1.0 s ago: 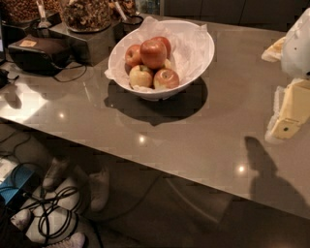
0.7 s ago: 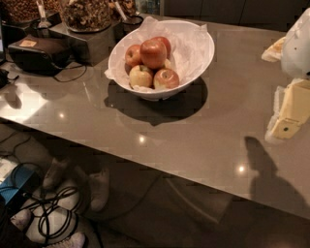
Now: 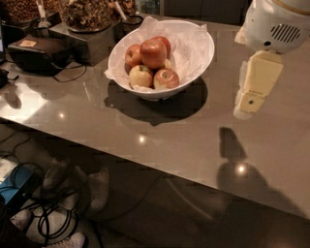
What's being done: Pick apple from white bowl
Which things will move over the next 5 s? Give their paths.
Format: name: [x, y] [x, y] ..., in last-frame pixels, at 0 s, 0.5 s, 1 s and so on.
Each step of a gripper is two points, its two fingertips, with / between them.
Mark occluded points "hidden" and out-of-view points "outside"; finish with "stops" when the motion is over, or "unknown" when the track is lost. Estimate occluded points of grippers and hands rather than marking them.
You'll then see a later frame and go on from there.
robot gripper with yellow fingers: [241, 116]/[237, 40] [231, 108]/[233, 37] [210, 93]/[223, 31] [205, 87]/[221, 27] [189, 78]/[211, 24] [169, 71]/[194, 21] [159, 65]/[187, 23] [148, 60]/[180, 27] [141, 58]/[177, 30] [132, 56]/[173, 34] [127, 57]/[170, 39]

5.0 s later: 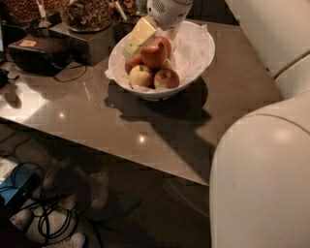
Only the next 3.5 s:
red apple: [154, 53] [154, 53] [154, 53] [154, 53] [154, 54] [154, 54] [156, 45] [157, 35]
robot gripper with yellow fingers: [127, 57]/[170, 39] [127, 59]/[172, 43] [130, 62]/[172, 48] [135, 66]/[171, 54] [143, 67]/[167, 57] [144, 67]/[166, 57] [146, 59]/[168, 48] [149, 52]/[170, 39]

